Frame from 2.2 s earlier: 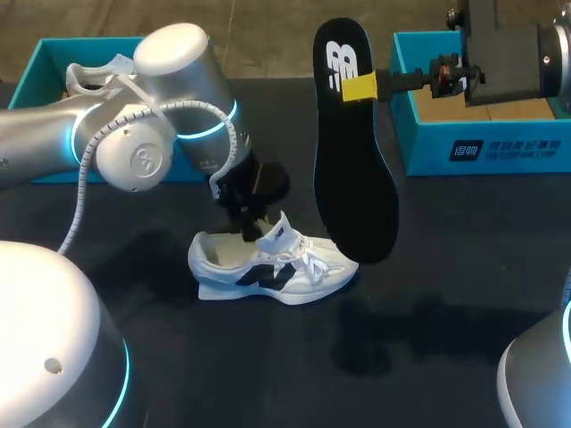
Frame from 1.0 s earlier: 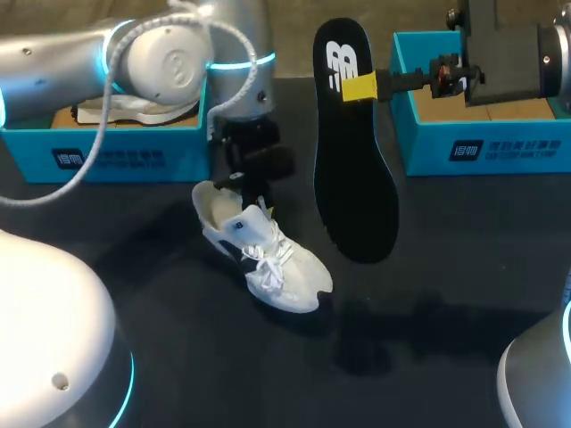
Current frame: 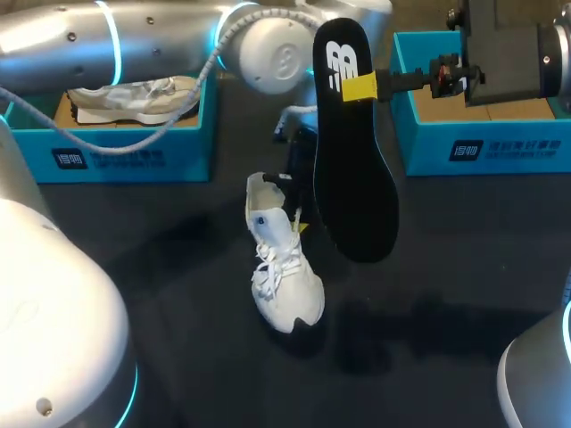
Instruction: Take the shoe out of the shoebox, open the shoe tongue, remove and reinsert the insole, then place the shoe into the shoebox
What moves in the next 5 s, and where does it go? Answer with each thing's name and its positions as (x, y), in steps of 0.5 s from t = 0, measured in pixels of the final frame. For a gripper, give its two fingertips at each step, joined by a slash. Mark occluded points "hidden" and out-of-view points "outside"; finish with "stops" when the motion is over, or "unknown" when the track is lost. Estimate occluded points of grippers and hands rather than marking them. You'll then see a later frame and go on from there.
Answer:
white sneaker: (285, 258) (280, 267) (276, 277) stops
black and blue insole: (354, 144) (354, 144) (354, 144) (354, 144) (354, 144) (354, 144) (363, 134) (379, 117) (382, 114) (367, 132) (352, 150)
robot's left gripper: (291, 234)/(288, 234) (289, 245)/(287, 245) (287, 261)/(284, 261) (293, 265)/(283, 264) (312, 229)/(267, 232) (302, 201)/(256, 216) (290, 180)/(248, 208) (274, 165)/(241, 203) (252, 166)/(230, 210) (234, 165)/(228, 210) (232, 165)/(235, 207)
robot's right gripper: (343, 92)/(343, 92) (343, 92)/(343, 92) (343, 92)/(343, 92) (343, 92)/(343, 92) (343, 92)/(343, 92) (343, 92)/(343, 92) (347, 84)/(347, 84) (374, 60)/(374, 61) (381, 57)/(381, 58) (372, 93)/(372, 94) (347, 108)/(348, 109)

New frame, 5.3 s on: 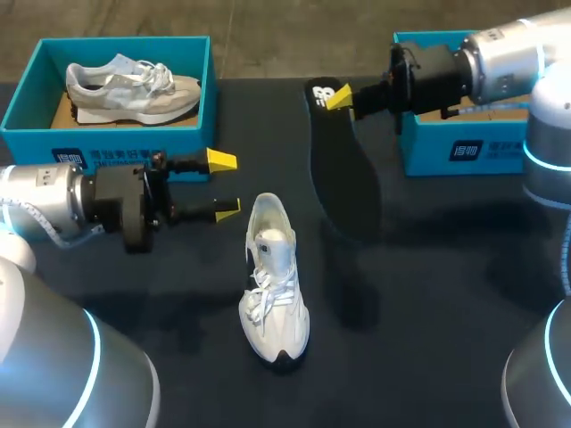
black and blue insole: (344, 160) (305, 159) (293, 164) (286, 161) (296, 165) (299, 169) (293, 172) (289, 173) (283, 172) (285, 168) (285, 168)
robot's left gripper: (235, 165)/(239, 203) (256, 154)/(258, 189) (277, 138)/(276, 175) (283, 144)/(282, 171) (275, 150)/(275, 172) (279, 155)/(279, 174) (284, 164)/(284, 169) (281, 172)/(281, 175) (272, 164)/(272, 167) (277, 160)/(277, 162) (277, 159)/(277, 162)
robot's right gripper: (327, 108)/(328, 109) (286, 106)/(287, 107) (273, 113)/(274, 114) (270, 107)/(270, 108) (279, 114)/(279, 115) (279, 118)/(280, 119) (271, 121)/(271, 122) (272, 113)/(279, 137) (312, 122)/(322, 161) (337, 124)/(345, 161) (337, 125)/(345, 162)

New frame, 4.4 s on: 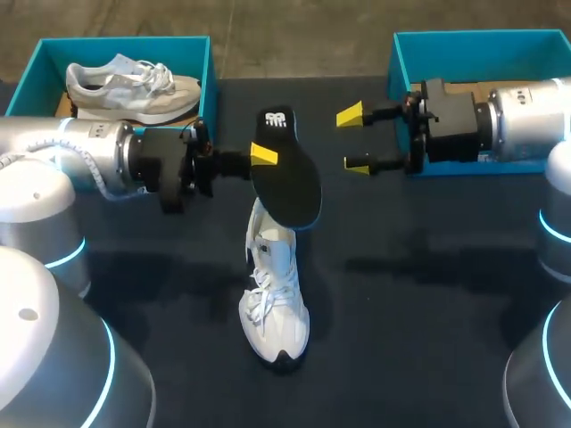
black and blue insole: (285, 169) (285, 168) (286, 166) (286, 159) (284, 148) (281, 136) (274, 128) (272, 132) (274, 142) (276, 151) (277, 158)
robot's left gripper: (276, 161)/(276, 163) (277, 159)/(277, 162) (279, 154)/(279, 157) (273, 151)/(273, 155) (275, 141)/(275, 145) (273, 132)/(273, 135) (268, 126)/(268, 128) (267, 125)/(267, 125) (270, 131)/(269, 131) (268, 135)/(267, 133) (270, 137)/(269, 135)
robot's right gripper: (336, 124)/(344, 161) (337, 125)/(345, 162) (337, 125)/(345, 162) (344, 128)/(350, 164) (351, 125)/(357, 162) (352, 125)/(357, 162) (352, 125)/(357, 162) (352, 125)/(357, 162) (352, 125)/(357, 162) (343, 117)/(357, 153) (328, 96)/(356, 130)

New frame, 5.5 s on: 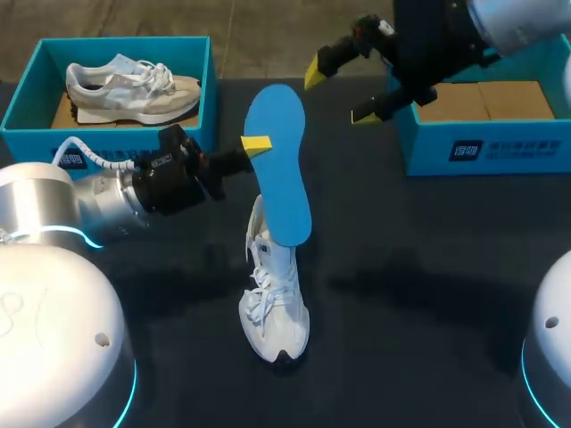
robot's right gripper: (307, 85)/(350, 116) (288, 86)/(342, 110) (265, 86)/(326, 105) (234, 87)/(299, 99) (226, 93)/(292, 98) (222, 92)/(289, 96) (243, 91)/(310, 97) (285, 95)/(347, 104) (319, 96)/(375, 110) (339, 108)/(385, 130) (348, 127)/(380, 154)

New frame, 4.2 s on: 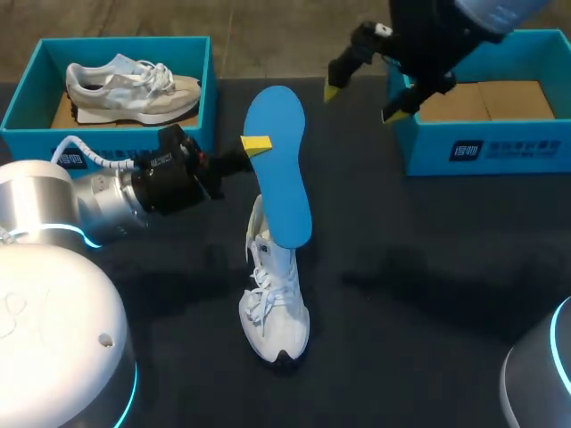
black and blue insole: (278, 165) (278, 165) (278, 165) (278, 165) (277, 162) (272, 149) (267, 136) (262, 127) (259, 131) (259, 136) (261, 140)
robot's left gripper: (271, 143)/(270, 141) (271, 143)/(270, 141) (271, 143)/(270, 141) (271, 143)/(270, 141) (271, 143)/(270, 141) (259, 139)/(259, 139) (259, 132)/(258, 133) (256, 132)/(256, 134) stops
robot's right gripper: (328, 98)/(380, 116) (344, 115)/(384, 139) (353, 134)/(378, 163) (359, 142)/(371, 174) (363, 144)/(371, 177) stops

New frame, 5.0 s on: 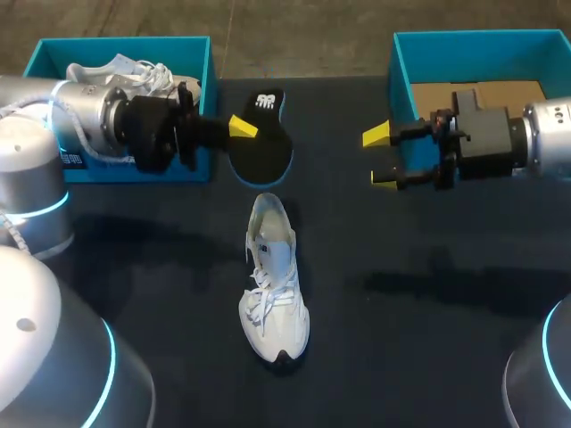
black and blue insole: (261, 140) (269, 142) (282, 146) (296, 150) (299, 151) (299, 150) (299, 148) (299, 131) (291, 118) (287, 115) (286, 115)
robot's left gripper: (255, 134)/(255, 137) (260, 137)/(260, 139) (273, 143)/(273, 145) (290, 148)/(290, 150) (294, 147)/(294, 149) (291, 147)/(291, 149) (285, 140)/(288, 161) (260, 158)/(259, 190) (239, 167)/(230, 193) (236, 163)/(226, 189) (232, 160)/(218, 192)
robot's right gripper: (364, 143)/(372, 176) (350, 147)/(358, 179) (317, 147)/(328, 180) (299, 148)/(308, 175) (292, 155)/(297, 168) (294, 161)/(296, 165) (295, 161)/(295, 162) (299, 155)/(300, 155) (287, 145)/(287, 145) (285, 145)/(285, 145) (284, 151)/(284, 151)

